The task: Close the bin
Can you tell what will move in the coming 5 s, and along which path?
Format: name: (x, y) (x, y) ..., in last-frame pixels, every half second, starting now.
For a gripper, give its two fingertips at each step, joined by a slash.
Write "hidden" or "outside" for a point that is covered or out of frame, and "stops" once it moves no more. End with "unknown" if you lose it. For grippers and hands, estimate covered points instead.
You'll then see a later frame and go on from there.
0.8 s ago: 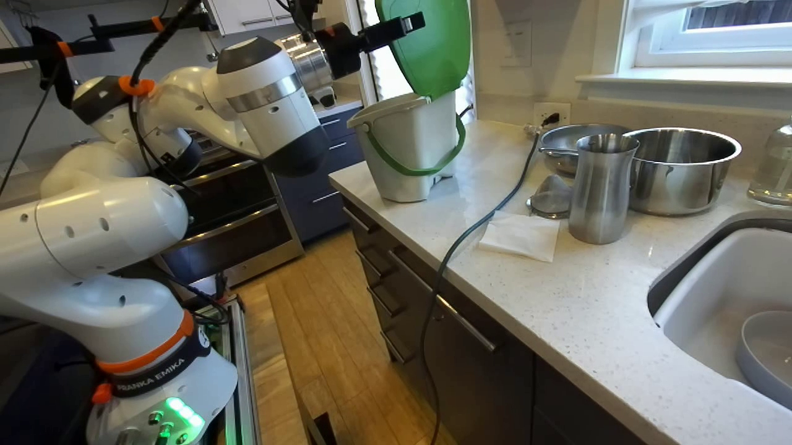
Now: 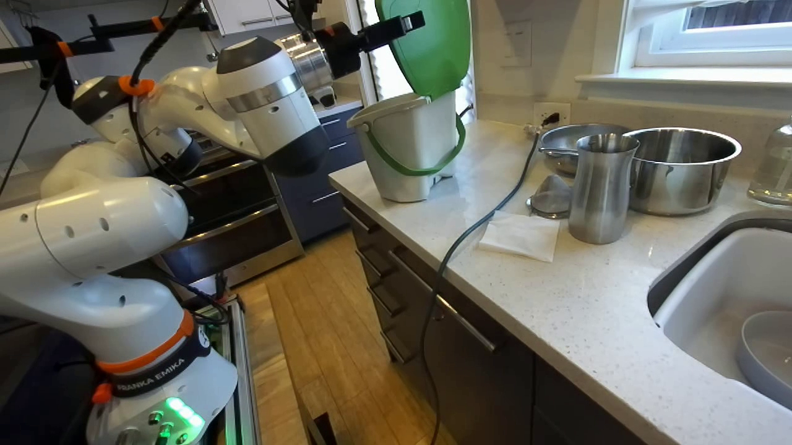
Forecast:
green bin lid: (428, 38) (428, 38) (428, 38) (428, 38) (428, 38) (428, 38) (427, 38) (420, 41) (419, 42) (414, 50) (408, 56)
gripper: (405, 34)/(423, 25) (405, 34)/(423, 25) (405, 34)/(423, 25) (402, 32)/(421, 24) (398, 31)/(418, 28) (395, 15)/(417, 16) (380, 19)/(406, 19) (367, 28)/(394, 23) (364, 25)/(393, 22) (358, 41)/(388, 42) (355, 46)/(385, 49)

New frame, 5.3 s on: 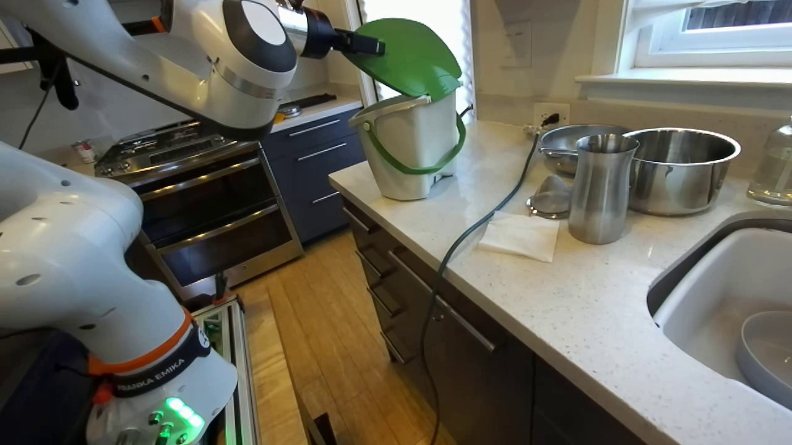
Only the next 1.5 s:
green bin lid: (405, 57) (400, 88) (400, 94) (400, 97)

